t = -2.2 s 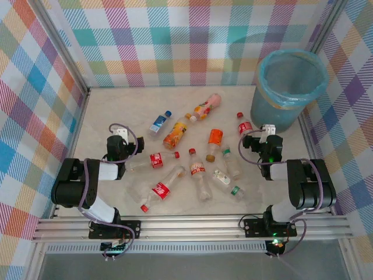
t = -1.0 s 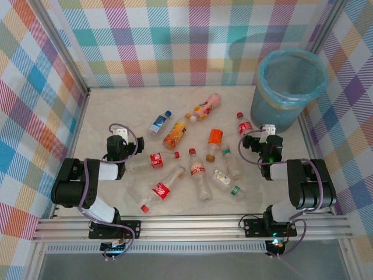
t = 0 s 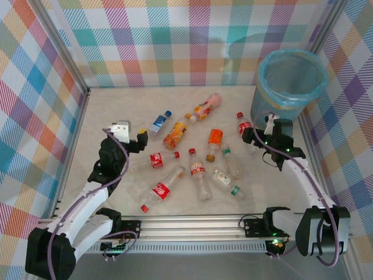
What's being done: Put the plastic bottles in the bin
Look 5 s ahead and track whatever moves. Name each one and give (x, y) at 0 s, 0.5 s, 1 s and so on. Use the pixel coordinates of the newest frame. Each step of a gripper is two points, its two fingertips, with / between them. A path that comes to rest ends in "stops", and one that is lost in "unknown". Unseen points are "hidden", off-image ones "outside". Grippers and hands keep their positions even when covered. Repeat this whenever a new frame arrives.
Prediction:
clear cola bottle with red label: (247, 134) (246, 134) (245, 135) (244, 136) (241, 131) (243, 104) (248, 63) (271, 50) (273, 51) (270, 56) (270, 57)
robot's left gripper: (123, 128)/(143, 129) (150, 117)/(168, 124) (153, 121)/(172, 128) (155, 120)/(174, 127) (157, 119)/(175, 125) (162, 105)/(180, 108) (202, 78)/(218, 82) (225, 87)/(241, 92) (227, 81)/(244, 86) (244, 53)/(259, 59) (243, 71)/(257, 76)
robot's right gripper: (246, 132)/(264, 136) (243, 135)/(261, 138) (239, 140)/(256, 142) (236, 138)/(252, 139) (237, 137)/(247, 137) (233, 121)/(243, 121) (242, 77)/(253, 75) (264, 64)/(276, 62) (268, 65)/(279, 63) (264, 71)/(275, 69) (269, 67)/(280, 66)

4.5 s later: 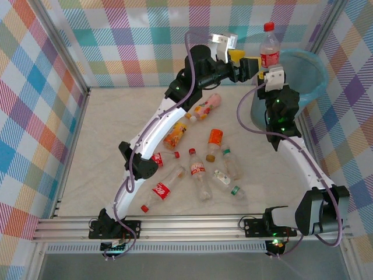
clear cola bottle with red label: (270, 56) (270, 57) (270, 58) (268, 61) (264, 67) (261, 72) (266, 71) (270, 72) (270, 79) hidden hidden
robot's left gripper: (244, 53)/(259, 59) (243, 72)/(257, 76) (241, 81)/(255, 85) (244, 63)/(257, 70) (245, 40)/(257, 47) (248, 48)/(255, 51) (252, 47)/(255, 49) (257, 53)/(261, 54) (255, 56)/(266, 60) (251, 59)/(269, 65) (180, 64)/(202, 65)
robot's right gripper: (265, 71)/(275, 69) (269, 67)/(280, 66) (268, 67)/(280, 65) (266, 73)/(277, 70) (259, 82)/(270, 78) (255, 85)/(265, 81) (249, 91)/(274, 82) (280, 94)/(313, 94) (278, 99)/(310, 99) (273, 85)/(297, 85) (257, 84)/(273, 84)

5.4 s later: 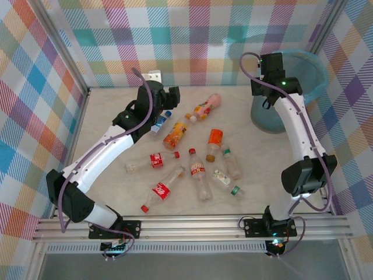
bin with blue liner: (288, 89) (288, 90) (290, 97) (278, 96) (255, 96) stops
robot's left gripper: (154, 90)/(173, 89) (154, 89)/(173, 87) (152, 89)/(171, 87) (143, 89)/(163, 86) (143, 91)/(163, 88) (138, 116)/(158, 116) (132, 149)/(151, 149) (135, 150)/(154, 150) stops
robot's right gripper: (259, 86)/(275, 83) (261, 90)/(269, 87) (258, 87)/(261, 86) (245, 89)/(247, 88) (223, 93)/(226, 92) (209, 97)/(229, 87) (193, 139)/(204, 134) (187, 152)/(198, 149) (186, 153)/(194, 151) stops

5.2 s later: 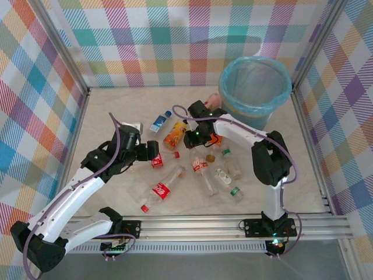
clear cola bottle with faded label: (203, 171) (203, 131) (232, 71) (230, 78) hidden hidden (249, 102) stops
robot's left gripper: (135, 145)/(154, 145) (139, 114)/(157, 114) (157, 96)/(174, 96) (155, 99)/(172, 99) (152, 102)/(170, 101) (142, 122)/(162, 123) (132, 144)/(152, 143) (122, 161)/(140, 154) (122, 160)/(137, 151) (123, 161)/(138, 152) (123, 162)/(138, 154)
robot's right gripper: (188, 145)/(192, 144) (191, 98)/(195, 96) (228, 33)/(235, 30) (224, 44)/(231, 41) (222, 54)/(235, 50) (198, 100)/(209, 94) (181, 158)/(188, 149) (159, 200)/(154, 184) (150, 213)/(142, 201) stops

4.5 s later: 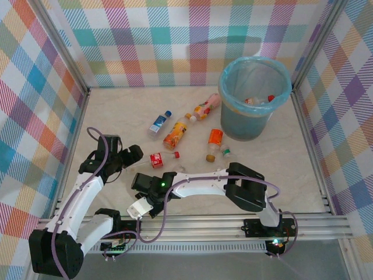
clear cola bottle with red label: (164, 187) (164, 187) (163, 186) (163, 184) hidden (222, 76) (224, 79) (227, 85) (232, 91) (236, 97) (236, 97)
robot's left gripper: (123, 161)/(138, 152) (123, 162)/(138, 154) (121, 162)/(137, 154) (118, 149)/(134, 141) (111, 119)/(126, 112) (142, 82)/(156, 77) (174, 66)/(189, 63) (178, 70)/(193, 68) (177, 74)/(193, 71) (173, 85)/(189, 82) (150, 109)/(167, 107)
robot's right gripper: (149, 213)/(141, 202) (149, 212)/(142, 203) (147, 209)/(143, 204) (142, 204)/(138, 198) (147, 160)/(146, 152) (185, 75)/(190, 68) (205, 47)/(212, 42) (214, 55)/(221, 52) (220, 66)/(233, 62) (219, 64)/(234, 60) (188, 81)/(200, 70)

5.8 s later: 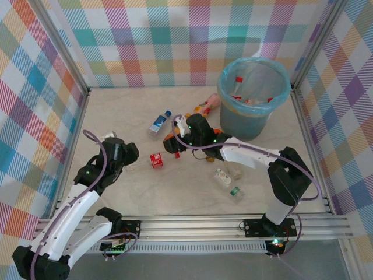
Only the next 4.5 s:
robot's left gripper: (115, 155)/(131, 147) (123, 165)/(138, 157) (125, 165)/(139, 157) (127, 162)/(141, 155) (127, 163)/(141, 156) (128, 170)/(142, 164) (127, 161)/(140, 155) (131, 158)/(145, 152) (133, 162)/(146, 156) (133, 163)/(146, 157)
robot's right gripper: (164, 144)/(173, 138) (166, 141)/(176, 142) (169, 143)/(179, 144) (170, 144)/(180, 147) (171, 145)/(181, 148) (170, 143)/(180, 147) (171, 147)/(180, 151) (170, 149)/(179, 154) stops

